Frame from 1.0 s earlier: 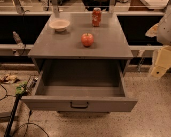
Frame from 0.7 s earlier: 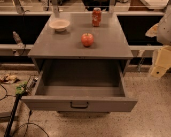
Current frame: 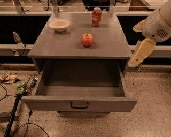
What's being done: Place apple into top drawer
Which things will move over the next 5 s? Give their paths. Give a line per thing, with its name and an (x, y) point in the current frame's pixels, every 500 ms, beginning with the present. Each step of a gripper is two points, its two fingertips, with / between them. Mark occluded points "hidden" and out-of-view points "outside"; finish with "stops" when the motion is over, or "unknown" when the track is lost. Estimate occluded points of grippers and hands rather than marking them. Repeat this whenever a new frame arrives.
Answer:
red apple: (87, 40) (87, 40) (87, 40) (87, 40) (87, 40) (87, 40) (87, 40) (87, 40) (87, 40) (88, 41) (94, 42)
robot gripper: (131, 64)/(134, 29) (120, 58)/(129, 27) (110, 52)/(125, 26) (105, 49)/(120, 27) (99, 47)/(115, 28) (92, 45)/(108, 29) (87, 45)/(102, 28) (84, 46)/(97, 29) (81, 44)/(92, 32) (83, 42)/(89, 34) (89, 44)/(95, 34)

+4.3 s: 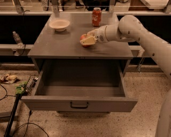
red apple: (86, 41) (92, 42) (97, 42) (99, 48) (93, 62) (92, 65) (91, 77) (88, 79) (87, 81) (86, 83) (85, 83)
robot gripper: (81, 42)/(87, 34) (87, 43)/(93, 34) (92, 45)/(99, 35) (94, 51)/(101, 40) (88, 67)/(95, 54) (88, 70)/(94, 58) (87, 81)/(91, 69) (85, 84)/(89, 72) (84, 86)/(87, 74) (83, 88)/(86, 75) (82, 89)/(85, 76)

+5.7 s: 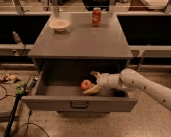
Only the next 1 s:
robot gripper: (84, 93)/(91, 73) (89, 88)/(96, 73) (95, 82)/(101, 73)

